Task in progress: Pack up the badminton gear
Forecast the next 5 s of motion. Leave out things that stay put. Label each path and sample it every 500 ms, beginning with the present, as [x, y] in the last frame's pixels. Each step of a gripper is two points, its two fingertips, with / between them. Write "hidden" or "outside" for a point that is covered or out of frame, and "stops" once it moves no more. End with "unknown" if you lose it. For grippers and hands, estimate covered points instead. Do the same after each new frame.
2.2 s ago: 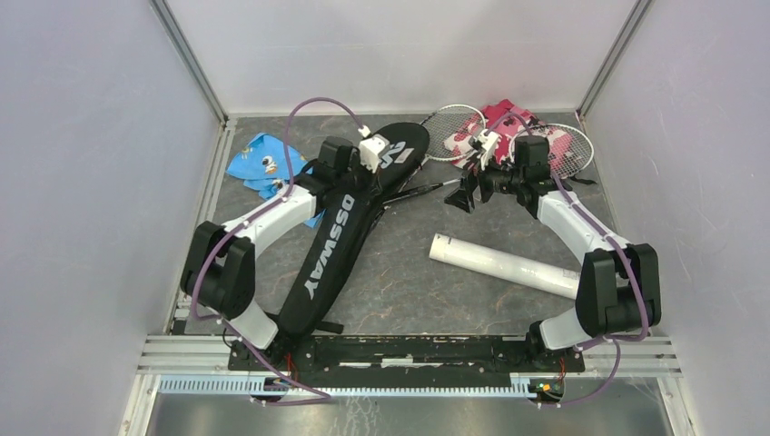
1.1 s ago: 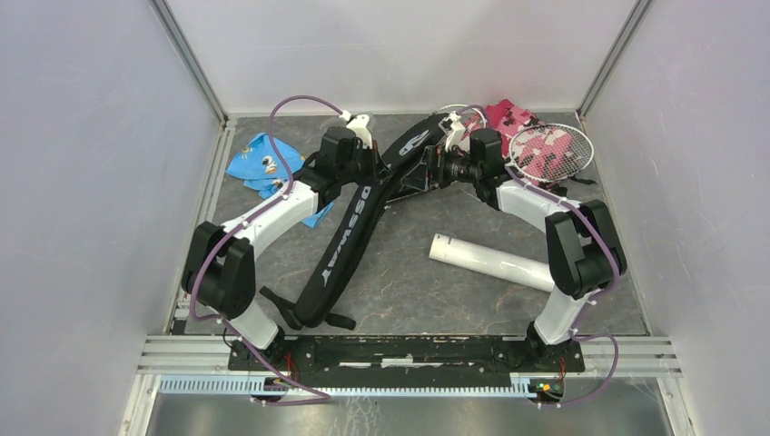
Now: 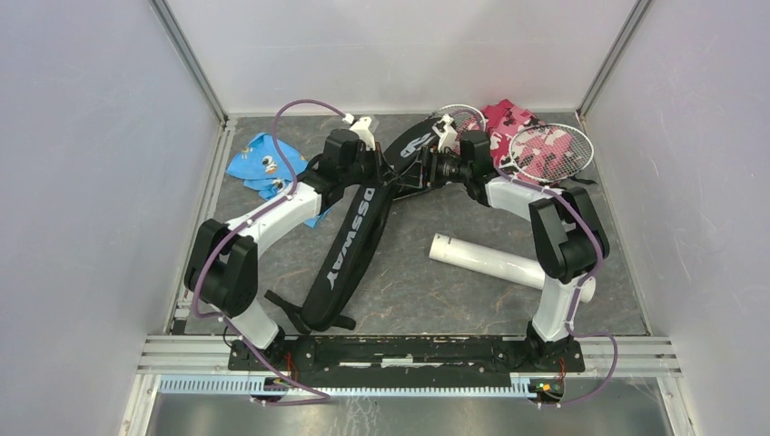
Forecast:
robot's left gripper: [397, 175]/[397, 175] [395, 181]/[395, 181] [394, 184]/[394, 184] [396, 185]/[396, 185] [396, 187]/[396, 187] [395, 189]/[395, 189] [394, 195]/[397, 196] [388, 190]/[396, 195] [386, 189]/[395, 196] [386, 190]/[386, 190] [370, 177]/[370, 177]

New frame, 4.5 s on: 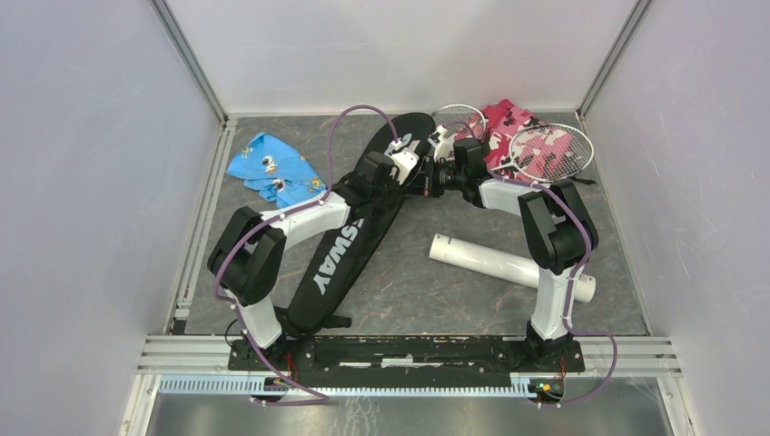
black racket bag: [360, 214] [350, 218] [351, 213] [354, 213] [354, 213] [353, 212] [350, 211] [348, 210] [346, 207] [344, 196] [338, 178]
white badminton racket: [508, 167] [508, 167] [508, 167] [508, 167] [508, 167] [508, 162] [508, 152] [508, 142] [509, 132] [499, 127] [462, 140]
robot's left gripper: [385, 189]/[385, 189] [368, 175]/[368, 175] [356, 163]/[356, 163] [359, 164]/[359, 164] [361, 164]/[361, 164] [361, 164]/[361, 164] [361, 164]/[361, 164] [352, 160]/[352, 160] [344, 155]/[344, 155] [341, 147]/[341, 147] [323, 133]/[323, 133]
robot's right gripper: [403, 192]/[404, 192] [408, 178]/[420, 175] [461, 173]/[477, 176] [473, 169]/[488, 175] [472, 174]/[484, 181] [471, 169]/[478, 176] [475, 167]/[477, 170] [478, 155]/[479, 157] [479, 143]/[479, 144] [477, 146]/[477, 147] [439, 171]/[440, 171]

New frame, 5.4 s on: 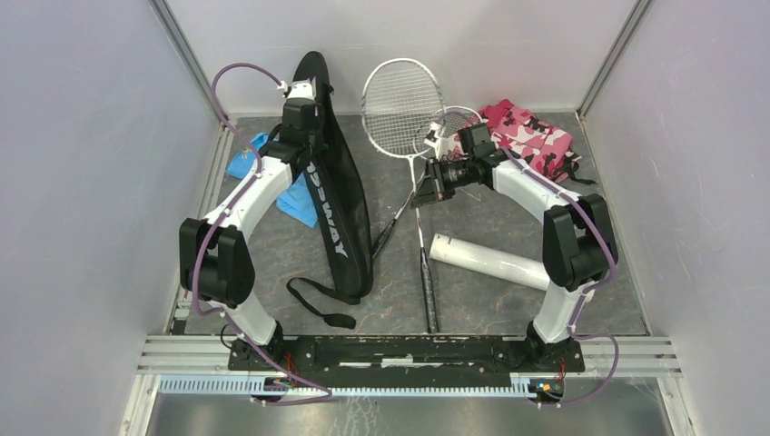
black racket bag: [332, 182] [323, 181] [329, 182] [325, 187] [325, 188] [331, 185] [338, 185] [345, 193] [347, 188] stops
white badminton racket: [413, 172] [397, 188] [392, 199] [397, 182] [394, 180] [390, 194] [390, 206] [381, 206] [368, 205] [357, 188] [353, 178]
robot's left gripper: [314, 137]/[314, 137] [312, 138]/[312, 138] [312, 136]/[312, 136] [302, 142]/[302, 142] [304, 141]/[304, 141] [311, 139]/[311, 139] [320, 139]/[320, 139] [333, 150]/[333, 150] [343, 146]/[343, 146] [352, 153]/[352, 153] [354, 153]/[354, 153]
robot's right gripper: [411, 205]/[412, 204] [399, 217]/[400, 216] [402, 221]/[403, 221] [408, 209]/[409, 209] [406, 210]/[407, 210] [402, 222]/[402, 221] [400, 230]/[401, 229] [386, 225]/[387, 225] [371, 222]/[372, 222] [358, 205]/[359, 205] [350, 191]/[350, 191]

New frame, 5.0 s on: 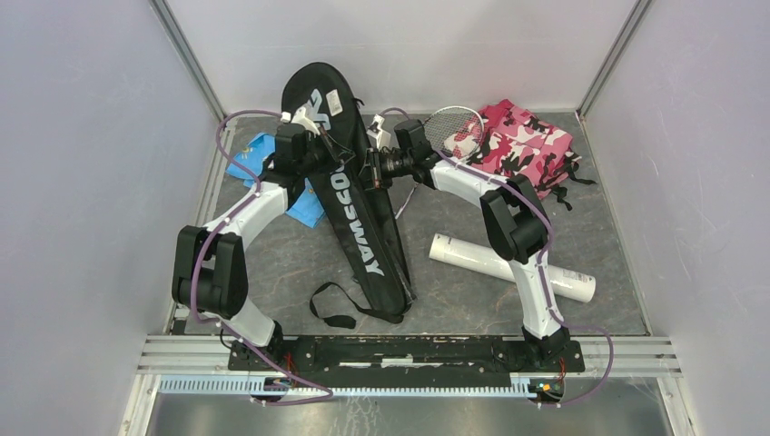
black racket bag: [348, 184] [349, 184] [359, 192] [368, 196] [360, 181] [350, 163] [339, 191] [338, 194] [342, 198] stops
white badminton racket: [353, 178] [353, 177] [357, 180] [362, 181] [353, 167] [349, 148] [347, 169] [345, 171] stops
robot's left gripper: [354, 153]/[354, 153] [356, 154]/[356, 154] [353, 153]/[353, 153] [345, 150]/[345, 150] [343, 139]/[343, 139] [341, 122]/[341, 122] [343, 135]/[343, 135] [340, 138]/[340, 138] [340, 145]/[340, 145] stops
robot's right gripper: [350, 192]/[351, 192] [349, 189]/[350, 189] [349, 190]/[353, 190] [355, 189]/[370, 182] [379, 168]/[393, 150] [395, 165]/[408, 142] [410, 169]/[423, 140] [427, 170]/[447, 144] [417, 176]/[438, 170] [413, 180]/[431, 180] [412, 175]/[424, 177]

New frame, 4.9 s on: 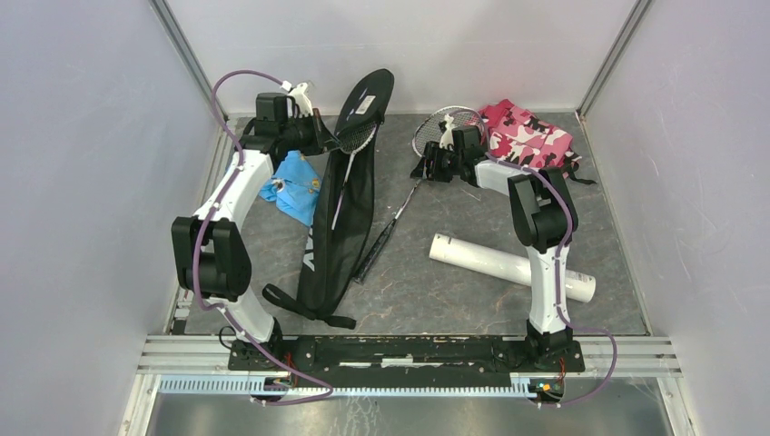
black racket bag: [343, 199] [343, 200] [343, 200] [337, 192] [338, 181] [342, 175] [346, 181] [349, 190] [353, 195] [352, 195] [363, 195]
white badminton racket: [349, 175] [349, 175] [349, 176] [338, 171] [333, 163] [334, 158] [339, 166] [344, 174] [349, 180] [348, 180] [358, 180]
white badminton racket: [424, 176] [421, 176] [422, 179] [420, 166] [416, 163] [405, 185] [398, 208] [387, 217] [376, 209] [365, 196] [366, 190]
robot's left gripper: [341, 144]/[341, 144] [341, 147]/[341, 147] [341, 146]/[341, 146] [332, 143]/[332, 143] [322, 135]/[322, 135] [323, 130]/[323, 130] [326, 136]/[326, 136] [338, 145]/[338, 145] [356, 154]/[356, 154] stops
robot's right gripper: [412, 176]/[425, 177] [415, 174]/[420, 176] [421, 176]/[422, 178] [416, 165]/[416, 165] [414, 157]/[415, 157] [403, 192]/[404, 192] [397, 214]/[398, 214] [383, 219]/[384, 219] [368, 210]/[369, 210] [355, 191]/[355, 191] [353, 185]/[362, 184]

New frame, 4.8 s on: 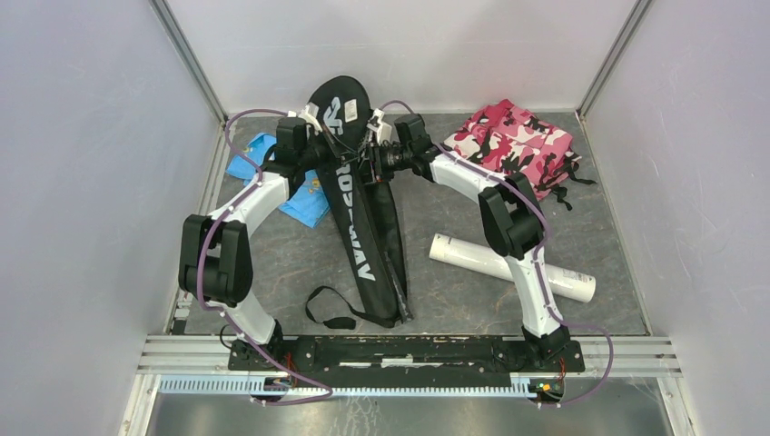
black racket bag: [361, 196] [366, 193] [369, 191] [369, 191] [361, 185] [356, 180] [364, 188] [373, 197] [366, 179] [351, 170] [338, 197]
white badminton racket: [356, 181] [362, 178] [366, 176] [366, 176] [359, 170] [355, 166] [363, 172] [372, 178] [363, 161] [352, 148] [348, 180]
white badminton racket: [366, 190] [368, 188] [369, 187] [369, 187] [365, 178] [361, 171] [366, 175] [373, 181] [364, 164] [353, 149] [349, 181]
robot's left gripper: [359, 155]/[359, 155] [361, 151]/[361, 151] [361, 146]/[361, 146] [361, 146]/[361, 146] [362, 146]/[362, 146] [364, 146]/[364, 146] [366, 146]/[366, 146] [359, 147]/[359, 147] [357, 135]/[357, 135] [351, 117]/[351, 117] [351, 150]/[351, 150]
robot's right gripper: [351, 185]/[356, 185] [367, 192]/[379, 188] [384, 229]/[394, 223] [376, 238]/[384, 232] [375, 237]/[376, 237] [368, 221]/[368, 221] [365, 219]/[365, 219] [363, 221]/[373, 213] [393, 177]/[406, 158] [425, 164]/[440, 139] [442, 166]/[454, 129]

